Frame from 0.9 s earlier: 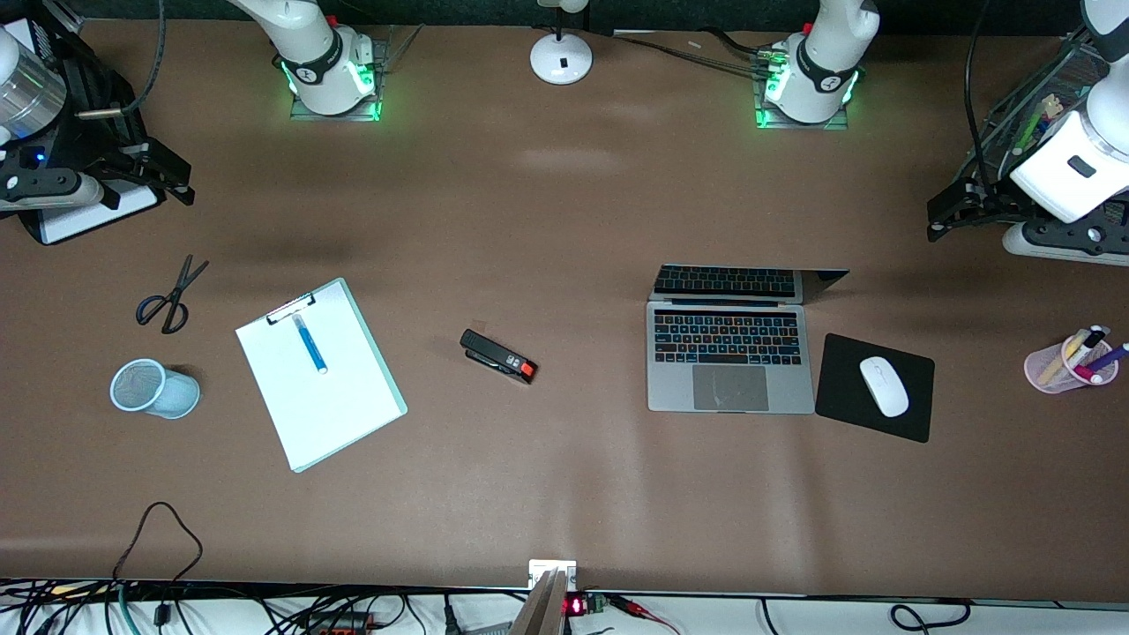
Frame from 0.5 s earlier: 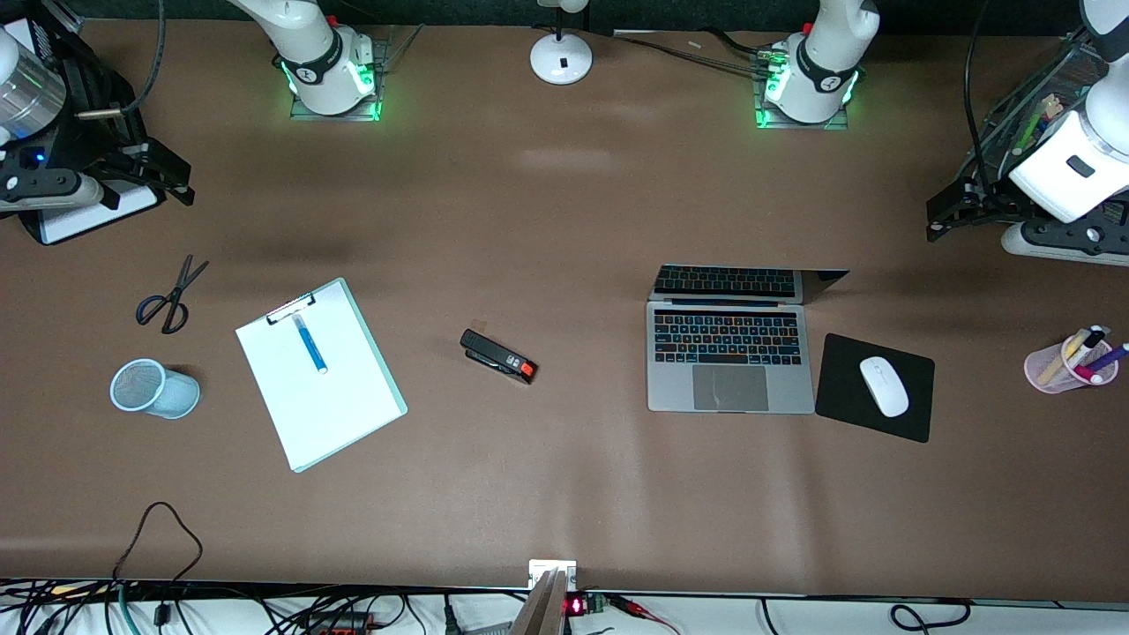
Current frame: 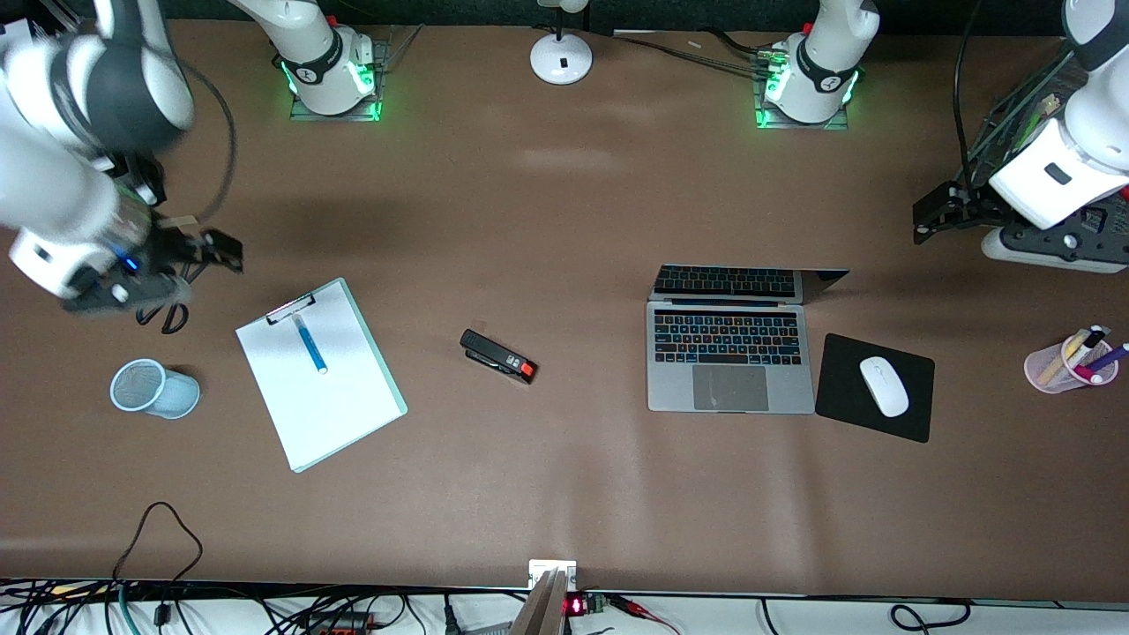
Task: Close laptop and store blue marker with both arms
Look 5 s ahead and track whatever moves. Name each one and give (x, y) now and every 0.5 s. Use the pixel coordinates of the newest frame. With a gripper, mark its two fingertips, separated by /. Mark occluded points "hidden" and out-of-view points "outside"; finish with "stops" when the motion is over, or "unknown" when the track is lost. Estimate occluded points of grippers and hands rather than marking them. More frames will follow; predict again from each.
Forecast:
blue marker: (309, 342) (309, 342) (309, 342) hidden hidden hidden (159, 379) (133, 381) (124, 371) (113, 369) (143, 399)
robot's left gripper: (916, 240)/(988, 248) (906, 259)/(976, 268) (911, 242)/(931, 245) (853, 216)/(854, 216) (768, 233)/(769, 233) (755, 252)/(755, 252) (748, 281)/(749, 281) (735, 320)/(736, 320) (726, 360)/(727, 360) (713, 386)/(713, 386) (717, 390)/(717, 390)
robot's right gripper: (175, 276)/(236, 267) (234, 352)/(270, 335) (282, 369)/(306, 356) (302, 369)/(320, 359) (312, 372)/(321, 366) (274, 388)/(283, 383) (194, 393)/(204, 385) (138, 396)/(147, 386) (138, 375)/(144, 365) (122, 371)/(129, 362) (118, 378)/(133, 356)

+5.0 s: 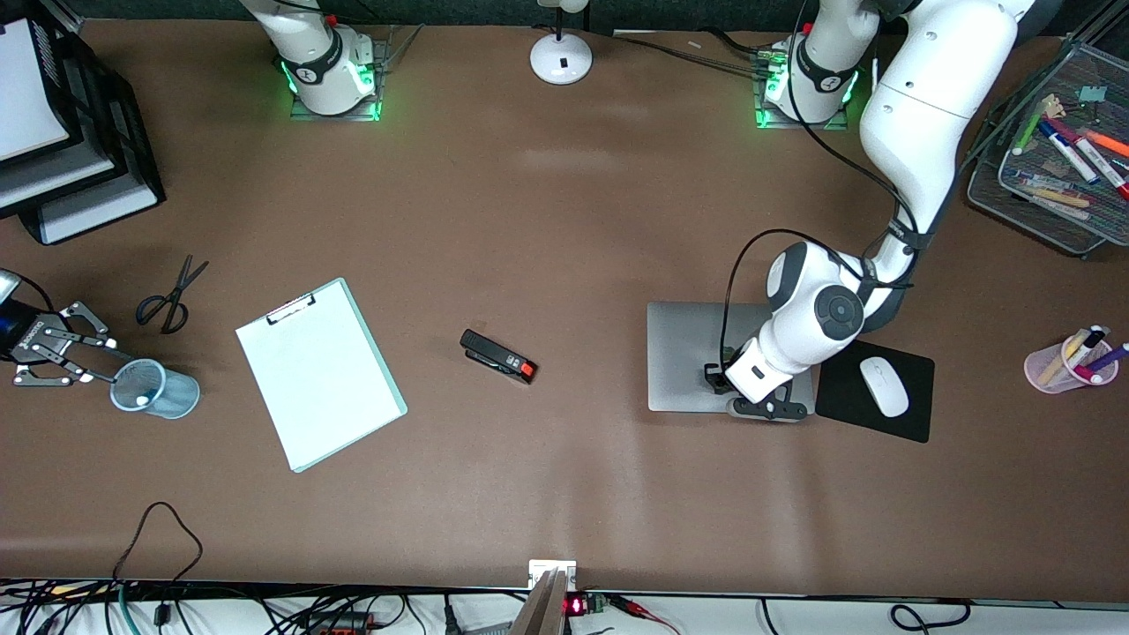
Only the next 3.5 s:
robot's left gripper: (715, 390)/(716, 390) (757, 351)/(761, 351) (828, 312)/(875, 324) (882, 240)/(952, 256) (930, 221)/(1004, 232) (920, 223)/(993, 234) stops
robot's right gripper: (118, 378)/(132, 357) (81, 398)/(117, 344) (83, 372)/(125, 325) (101, 303)/(160, 282) (105, 231)/(171, 234) (95, 179)/(163, 182) (74, 168)/(145, 172) (73, 169)/(144, 173)

